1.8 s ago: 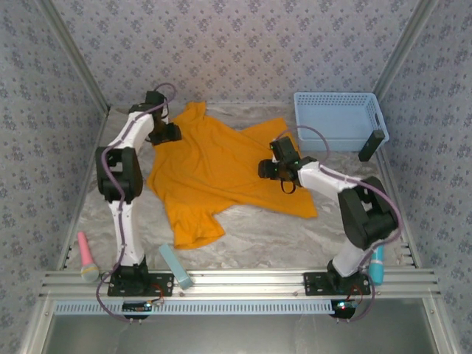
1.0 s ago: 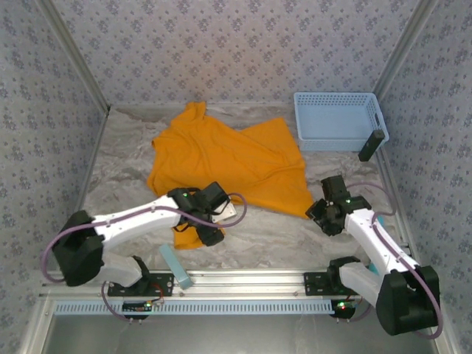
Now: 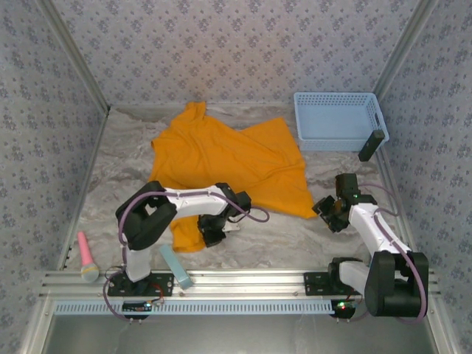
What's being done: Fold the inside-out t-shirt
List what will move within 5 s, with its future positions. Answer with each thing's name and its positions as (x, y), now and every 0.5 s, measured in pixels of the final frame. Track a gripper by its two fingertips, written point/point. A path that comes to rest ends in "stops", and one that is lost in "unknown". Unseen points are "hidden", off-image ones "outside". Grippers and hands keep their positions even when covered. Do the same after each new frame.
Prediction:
robot's left gripper: (205, 238)/(207, 244) (206, 230)/(206, 230) (200, 230)/(200, 230) (186, 238)/(186, 239) (186, 222)/(186, 222) (184, 172)/(184, 180) (163, 153)/(188, 160) (166, 205)/(179, 194) (170, 210)/(178, 200) (170, 214)/(178, 201) (175, 208)/(176, 207)
robot's right gripper: (316, 212)/(326, 223) (311, 212)/(320, 222) (316, 217)/(316, 218) (325, 216)/(325, 216) (322, 196)/(323, 197) (305, 167)/(308, 172) (281, 170)/(294, 176) (224, 189)/(236, 183) (229, 185)/(241, 179) stops

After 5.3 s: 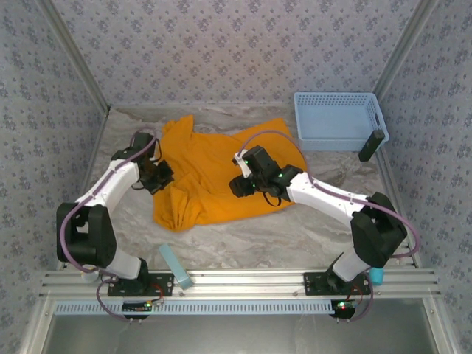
orange t-shirt: (229, 174) (229, 174) (229, 174) (229, 174) (229, 174) (228, 175) (225, 175) (219, 179) (217, 181) (217, 181) (221, 179)
robot's left gripper: (171, 184)/(171, 184) (168, 167)/(168, 167) (151, 175)/(178, 171) (152, 224)/(159, 217) (155, 233)/(161, 225) (157, 230)/(157, 229) (148, 234)/(149, 234) (140, 238)/(140, 237) (132, 221)/(143, 205) (152, 212)/(161, 206) (146, 218)/(149, 216)
robot's right gripper: (234, 185)/(245, 179) (235, 185)/(248, 179) (237, 187)/(249, 180) (182, 200)/(188, 186) (155, 187)/(167, 179) (169, 193)/(170, 193) (183, 165)/(183, 165) (165, 167)/(176, 167) (240, 159)/(255, 159) (287, 185)/(300, 186) (305, 181)/(305, 181)

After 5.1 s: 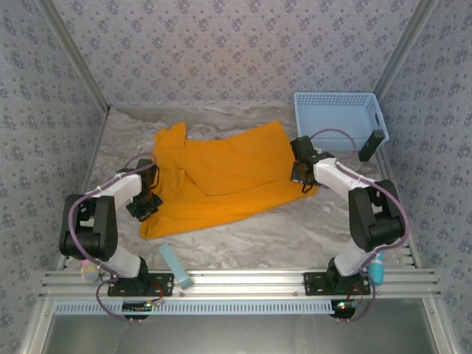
orange t-shirt: (222, 178) (223, 177) (223, 177) (222, 176) (222, 176) (221, 180) (229, 192) stops
robot's left gripper: (146, 218)/(149, 216) (141, 214)/(150, 208) (158, 204)/(167, 199) (155, 200)/(160, 198) (159, 187)/(169, 181) (164, 195)/(174, 191) (165, 189)/(176, 185) (173, 172)/(182, 168) (178, 175)/(180, 174) (176, 178)/(176, 177) (170, 178)/(174, 177)
robot's right gripper: (306, 177)/(306, 177) (303, 179)/(308, 180) (299, 191)/(308, 194) (301, 225)/(305, 227) (287, 188)/(296, 190) (297, 195)/(298, 195) (296, 234)/(299, 234) (220, 171)/(228, 168) (193, 178)/(200, 176) (193, 179)/(194, 179) (201, 168)/(201, 168)

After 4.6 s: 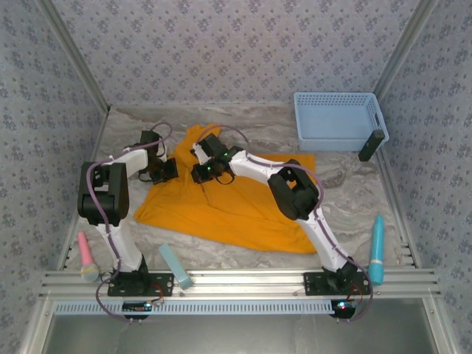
robot's left gripper: (175, 178)/(176, 177) (169, 177)/(174, 175) (181, 168)/(186, 166) (176, 202)/(181, 200) (163, 190)/(180, 185) (175, 138)/(192, 134) (191, 142)/(195, 142) (178, 155)/(181, 155) (175, 124)/(185, 122) (189, 139)/(198, 137) (189, 132)/(190, 132)
robot's right gripper: (194, 178)/(195, 178) (202, 170)/(205, 169) (237, 166)/(244, 166) (269, 225)/(276, 226) (285, 210)/(296, 214) (304, 173)/(314, 176) (308, 164)/(315, 167) (318, 182)/(318, 183) (308, 157)/(315, 159) (234, 138)/(242, 139) (213, 131)/(218, 133)

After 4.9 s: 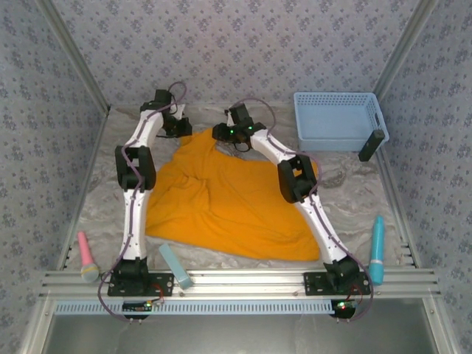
orange t-shirt: (230, 202) (230, 202) (230, 202) (230, 202) (230, 202) (230, 201) (231, 198) (232, 206) (231, 213) stops
robot's left gripper: (189, 135)/(191, 135) (181, 129)/(188, 128) (184, 137)/(196, 137) (184, 140)/(198, 140) (187, 143)/(200, 143) (197, 148)/(198, 148) (193, 127)/(193, 127) (189, 167)/(189, 168) (147, 182)/(170, 182) (157, 181)/(170, 173) (163, 179)/(167, 177)
robot's right gripper: (214, 134)/(221, 136) (215, 133)/(215, 133) (216, 127)/(223, 129) (297, 152)/(307, 156) (306, 160)/(316, 163) (309, 161)/(309, 161) (313, 152)/(313, 152) (313, 183)/(313, 183) (311, 203)/(320, 208) (209, 174)/(218, 168) (186, 180)/(188, 178)

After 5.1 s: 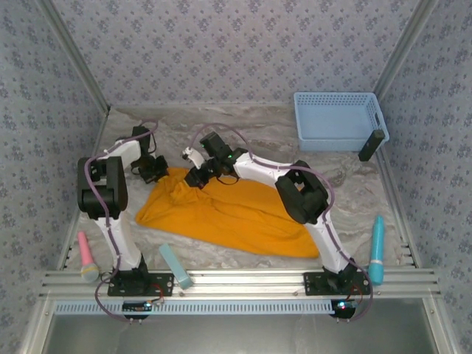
robot's left gripper: (165, 179)/(166, 178) (159, 173)/(166, 169) (157, 205)/(166, 199) (157, 216)/(167, 209) (155, 215)/(167, 207) (161, 209)/(174, 201) (167, 201)/(167, 201) (152, 195)/(153, 195) (144, 192)/(159, 185) (153, 177)/(160, 173) (165, 171)/(165, 171)
robot's right gripper: (185, 183)/(185, 183) (197, 233)/(201, 225) (187, 212)/(196, 199) (188, 211)/(190, 206) (192, 200)/(192, 199) (196, 197)/(197, 197) (198, 195)/(198, 195) (196, 209)/(197, 208) (204, 202)/(210, 196) (179, 218)/(185, 207) (192, 216)/(192, 216)

